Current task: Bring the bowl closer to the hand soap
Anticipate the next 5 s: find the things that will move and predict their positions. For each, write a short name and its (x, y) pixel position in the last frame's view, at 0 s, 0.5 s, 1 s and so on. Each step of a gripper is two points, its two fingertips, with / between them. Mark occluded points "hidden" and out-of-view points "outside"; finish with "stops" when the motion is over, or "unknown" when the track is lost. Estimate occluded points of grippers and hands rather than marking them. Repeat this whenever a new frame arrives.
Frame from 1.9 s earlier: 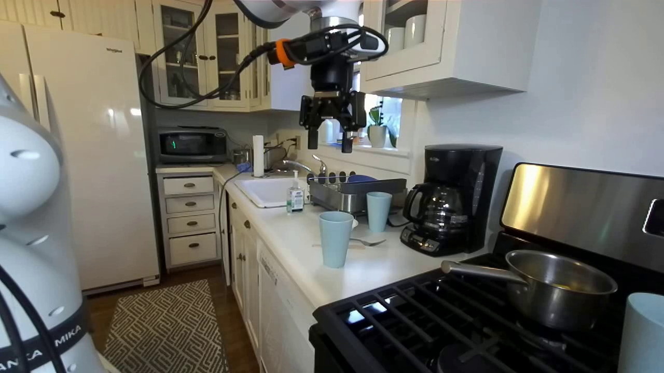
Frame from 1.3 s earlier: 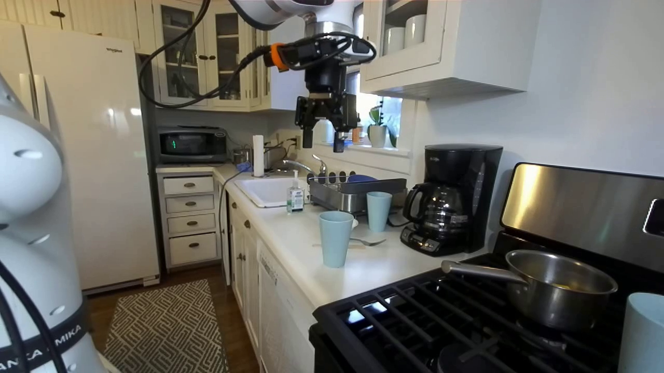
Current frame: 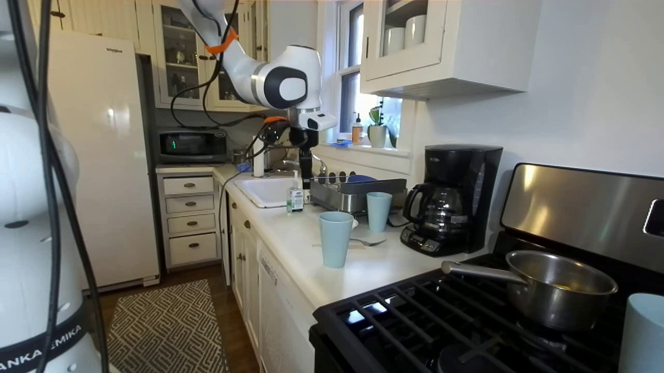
small white bowl: (340, 223) (340, 223) (340, 223) (340, 223) (340, 223) (340, 223) (340, 223) (340, 223) (340, 223) (333, 220) (311, 213)
gripper: (307, 188)/(306, 175) (308, 196)/(307, 183) (304, 205)/(307, 190) (306, 220)/(313, 204) (315, 225)/(324, 208) (322, 230)/(332, 213) (330, 234)/(335, 225) (332, 230)/(333, 228) (332, 229)/(332, 228) (327, 230)/(327, 228) (305, 222)/(306, 221)

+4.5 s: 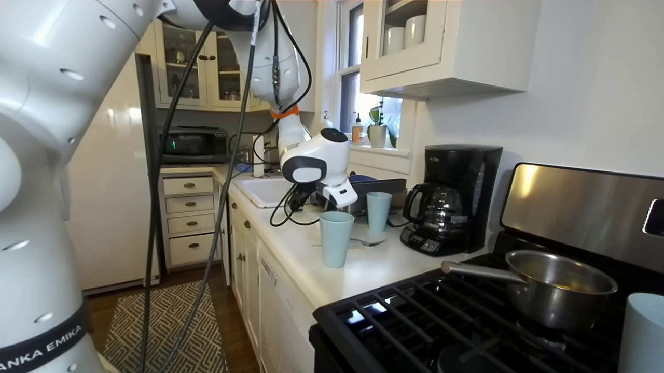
small white bowl: (334, 221) (313, 214) (304, 205) (301, 207) (304, 207) (308, 209) stops
gripper: (328, 230)/(328, 228) (307, 223)/(307, 222) (298, 212)/(299, 210) (295, 213)/(296, 211) (295, 214)/(296, 213) (299, 215)/(300, 213) (301, 219)/(301, 218) (300, 221)/(304, 212) (300, 210)/(306, 192) (313, 191)/(312, 174) (322, 153)/(312, 141)

